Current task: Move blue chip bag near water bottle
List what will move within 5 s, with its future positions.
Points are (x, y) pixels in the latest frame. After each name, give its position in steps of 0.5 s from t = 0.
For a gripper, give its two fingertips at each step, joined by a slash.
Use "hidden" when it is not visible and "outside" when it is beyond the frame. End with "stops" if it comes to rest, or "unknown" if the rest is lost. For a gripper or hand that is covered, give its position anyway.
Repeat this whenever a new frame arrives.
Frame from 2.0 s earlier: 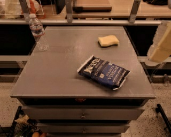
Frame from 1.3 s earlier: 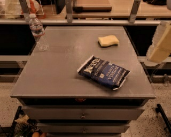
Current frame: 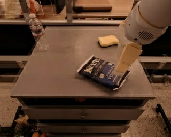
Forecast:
blue chip bag: (104, 73) (104, 73) (104, 73) (104, 73) (104, 73) (104, 70) (104, 67) (107, 58) (110, 48) (109, 44) (105, 41)
robot gripper: (119, 73)/(121, 49) (108, 74)/(111, 52) (103, 76)/(107, 56) (100, 78)/(106, 59) (98, 81)/(104, 62) (98, 77)/(103, 64) (99, 73)/(102, 67) (101, 63)/(103, 59) (104, 53)/(105, 48) (103, 50)/(103, 45) (101, 47)/(100, 42)

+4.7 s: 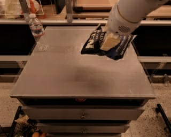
blue chip bag: (108, 43) (103, 39) (99, 35) (95, 33) (85, 31) (83, 31) (77, 32) (70, 33) (65, 35) (61, 38) (56, 41)
robot gripper: (103, 49)/(103, 44) (100, 46)/(99, 41) (96, 42)/(95, 37) (93, 40)/(92, 35) (84, 37)/(81, 32) (82, 37)/(79, 33) (77, 37)/(73, 33) (70, 38)/(66, 33) (66, 40)/(61, 36) (62, 43)/(57, 39) (58, 45)/(49, 39)

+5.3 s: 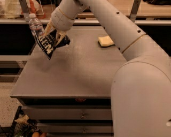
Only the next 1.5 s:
blue chip bag: (52, 42) (50, 43) (50, 43) (52, 47)

